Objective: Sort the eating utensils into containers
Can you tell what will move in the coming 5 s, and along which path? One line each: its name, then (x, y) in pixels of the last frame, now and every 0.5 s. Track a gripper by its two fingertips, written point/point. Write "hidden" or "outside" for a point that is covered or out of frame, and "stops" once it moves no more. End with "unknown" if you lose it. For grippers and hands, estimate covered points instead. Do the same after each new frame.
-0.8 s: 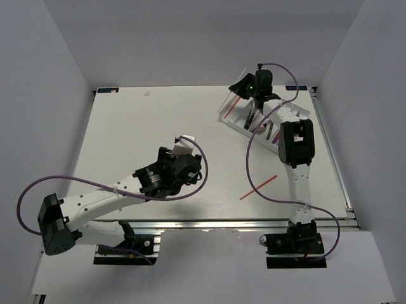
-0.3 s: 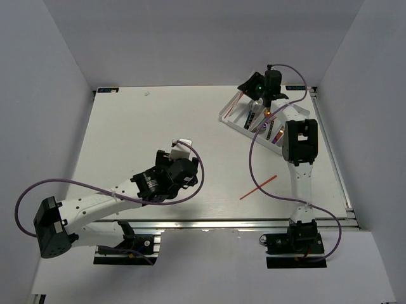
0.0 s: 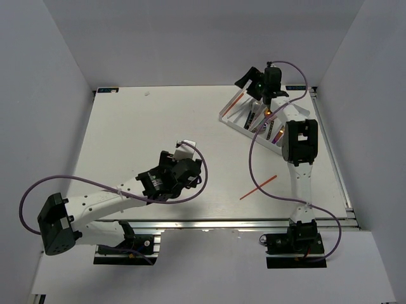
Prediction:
orange chopstick: (258, 187) (258, 187) (258, 187) (258, 187) (239, 178) (220, 168) (220, 162) hidden hidden (188, 152) (188, 152)
robot's left gripper: (170, 167)/(191, 172) (220, 165)/(239, 174) (256, 175)/(268, 188) (269, 175)/(273, 180) (266, 178)/(266, 178) (225, 151)/(225, 151) (220, 139)/(220, 139) (221, 135)/(222, 135) (219, 135)/(219, 135) (179, 124)/(198, 124) (191, 137)/(202, 141)
robot's right gripper: (237, 83)/(248, 91) (274, 72)/(291, 79) (296, 117)/(313, 126) (299, 115)/(317, 124) (294, 120)/(311, 128) (272, 137)/(283, 145) (229, 153)/(236, 157) (219, 151)/(222, 154) (222, 148)/(228, 151) (229, 150)/(238, 155) (234, 149)/(244, 152)

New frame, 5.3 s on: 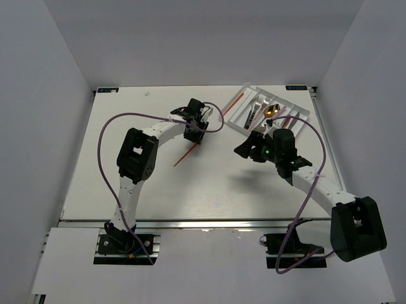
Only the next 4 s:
orange chopstick: (188, 152) (192, 154) (199, 160) (216, 153) (223, 146) (225, 116) (235, 97) (236, 106) (237, 108)
robot's left gripper: (195, 142)/(200, 144) (199, 143)/(199, 143) (200, 144)/(201, 144) (218, 138)/(218, 138) (219, 136)/(228, 134) (169, 118)/(192, 113) (144, 149)/(167, 147) (143, 149)/(166, 147) (120, 123)/(142, 114)
robot's right gripper: (235, 149)/(246, 152) (235, 149)/(246, 152) (226, 155)/(233, 157) (216, 154)/(223, 156) (218, 150)/(218, 150) (224, 110)/(224, 110) (236, 92)/(236, 92) (235, 95)/(242, 102) (265, 84)/(284, 89)

